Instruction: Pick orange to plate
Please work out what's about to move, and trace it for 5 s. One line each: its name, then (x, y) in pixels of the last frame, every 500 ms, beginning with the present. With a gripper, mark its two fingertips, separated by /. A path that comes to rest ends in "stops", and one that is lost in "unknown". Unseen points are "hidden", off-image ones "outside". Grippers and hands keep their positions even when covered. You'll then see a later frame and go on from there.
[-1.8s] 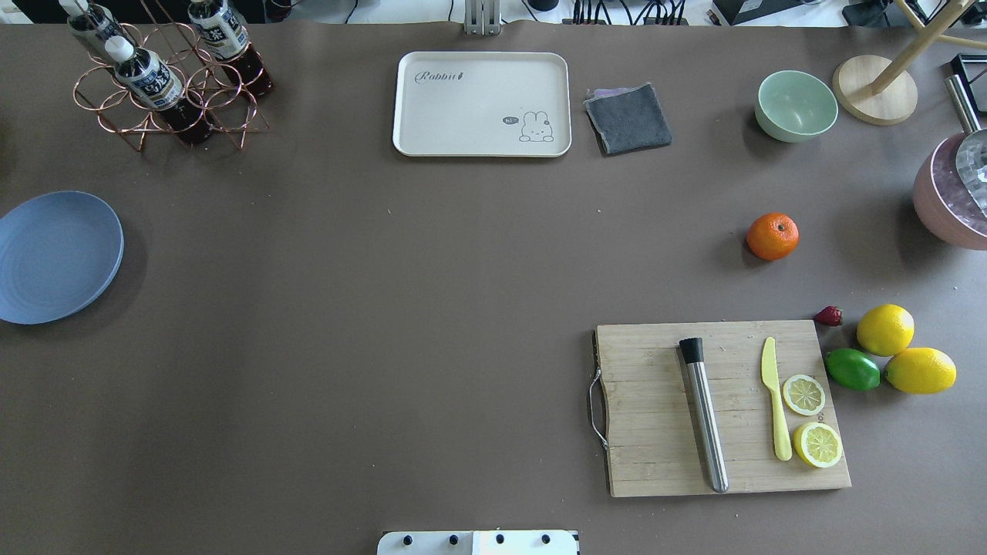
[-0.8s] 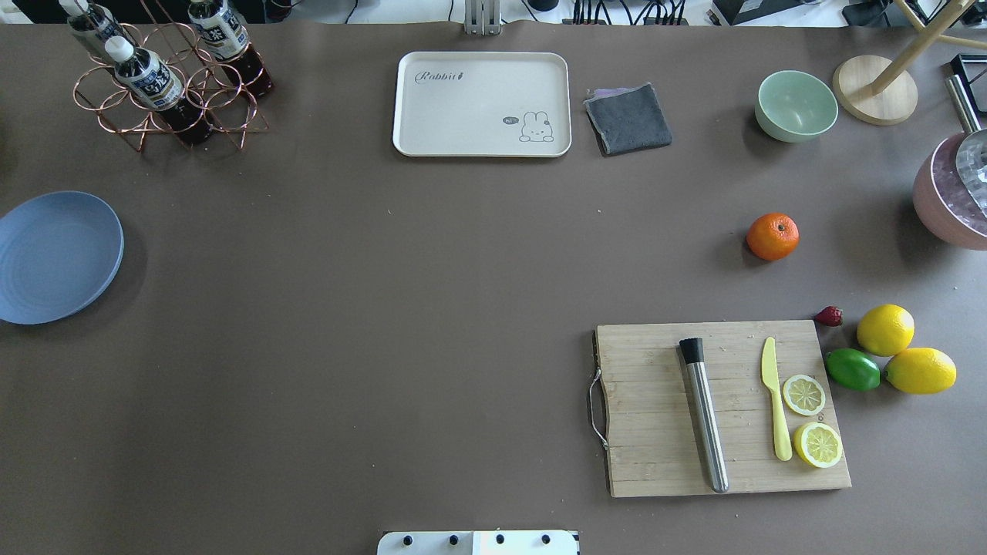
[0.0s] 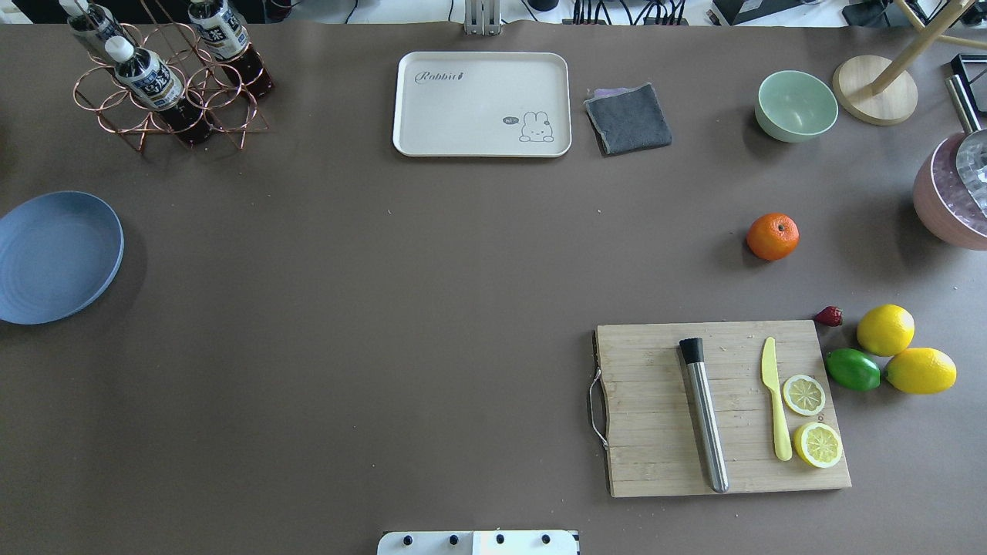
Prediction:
blue plate: (49, 257) (49, 257) (50, 262) (52, 276) (55, 287) (95, 258) (153, 233) (299, 256) (428, 286) (480, 301) (489, 303)
robot's left gripper: outside outside/(13, 281) outside/(16, 294) outside/(9, 300) outside (7, 266)/(8, 266) (88, 257)/(90, 256) (229, 286)/(231, 285) (364, 321)/(366, 320) (418, 345)/(421, 344) (417, 337)/(419, 337)
robot's right gripper: outside outside outside outside outside outside outside (899, 151)/(961, 156) (818, 161)/(878, 168) (772, 188)/(829, 195) (762, 204)/(818, 209)

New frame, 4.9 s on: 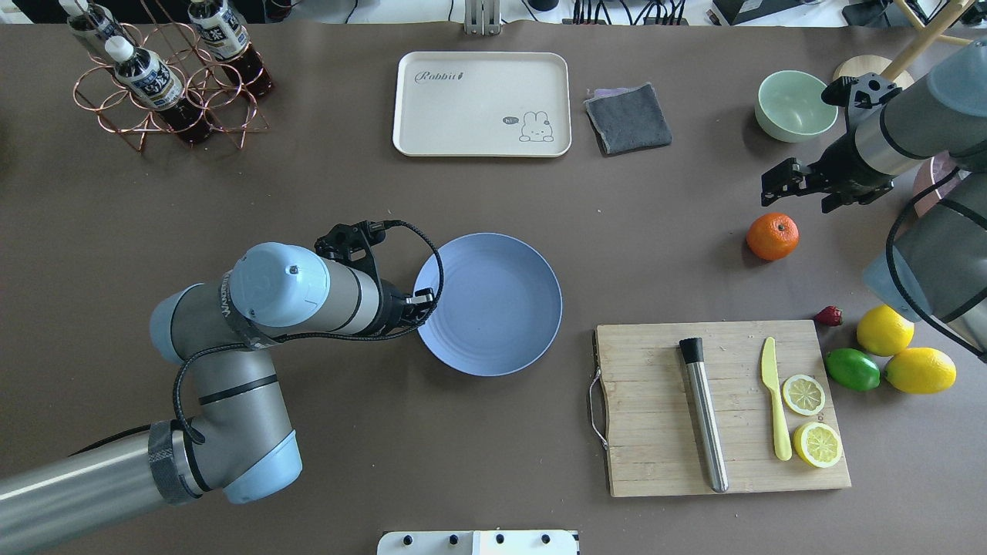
orange: (773, 236) (773, 236) (770, 235) (767, 234) (742, 214) (655, 223) (580, 259) (506, 297) (490, 305) (497, 304) (498, 304)
robot's left gripper: (418, 340)/(420, 340) (399, 324)/(429, 314) (382, 317)/(432, 299) (379, 316)/(430, 297) (315, 283)/(367, 274) (172, 254)/(225, 262) (22, 257)/(80, 264) outside/(9, 276) stops
robot's right gripper: (764, 201)/(820, 207) (754, 215)/(809, 218) (743, 231)/(797, 232) (741, 236)/(784, 236) (717, 212)/(761, 214) (628, 221)/(673, 224) (512, 279)/(559, 275) (464, 310)/(510, 303) (464, 310)/(509, 302) (473, 308)/(517, 301) (460, 292)/(517, 284)

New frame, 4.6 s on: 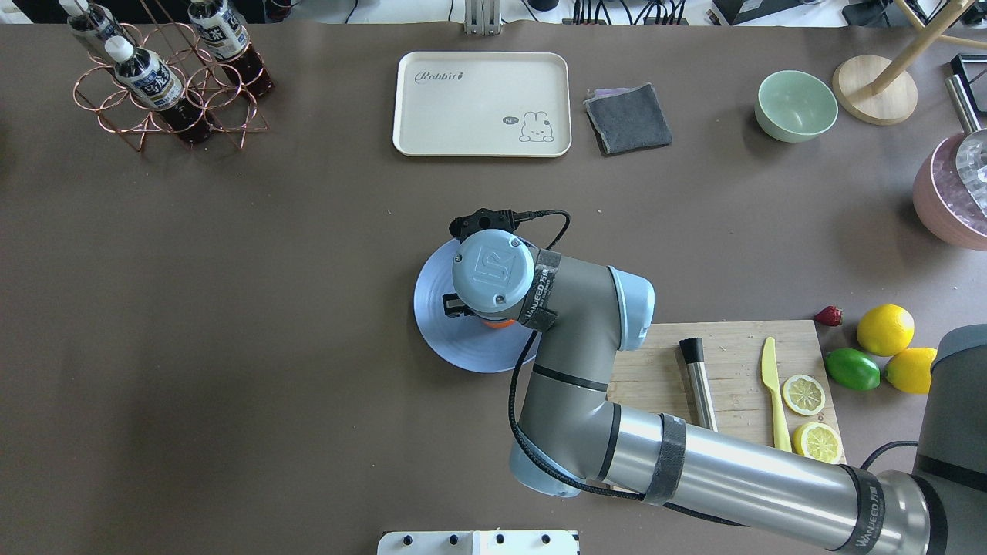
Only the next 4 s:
robot's left gripper: outside/(1, 280) outside/(4, 278) outside/(6, 281) outside outside outside stops
robot's right gripper: (472, 308)/(519, 300) (459, 282)/(518, 274) (561, 221)/(627, 216) (827, 164)/(892, 150) outside outside stops

